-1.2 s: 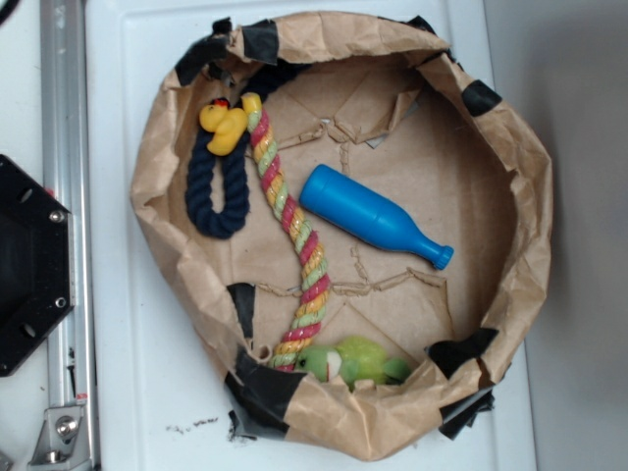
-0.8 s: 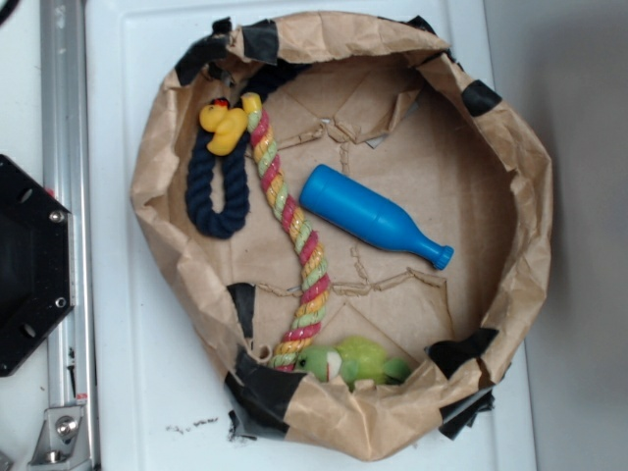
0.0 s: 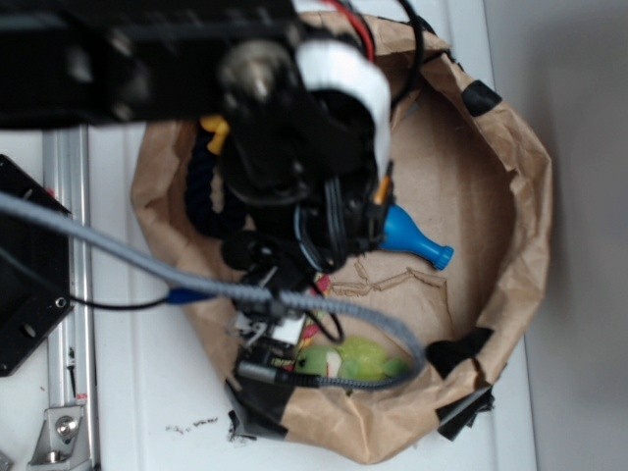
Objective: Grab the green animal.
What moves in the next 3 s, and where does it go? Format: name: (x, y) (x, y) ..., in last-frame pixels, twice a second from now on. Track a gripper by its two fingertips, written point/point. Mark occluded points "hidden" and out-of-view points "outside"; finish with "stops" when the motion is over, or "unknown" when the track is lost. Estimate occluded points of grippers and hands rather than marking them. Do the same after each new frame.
green plush animal: (353, 364) (353, 364) (353, 364) hidden (332, 322) (340, 253) (355, 137)
blue plastic bottle: (371, 214) (371, 214) (371, 214) (371, 214) (374, 208) (384, 202) (395, 202)
multicolored twisted rope: (297, 234) (297, 234) (297, 234) (297, 234) (300, 226) (305, 216) (310, 212)
robot's right gripper: (331, 193)/(307, 297) (379, 216)/(360, 307) (390, 268)/(370, 361) (380, 334)/(359, 418) (371, 325)/(361, 385) (393, 173)/(397, 224) (382, 68)/(400, 132)

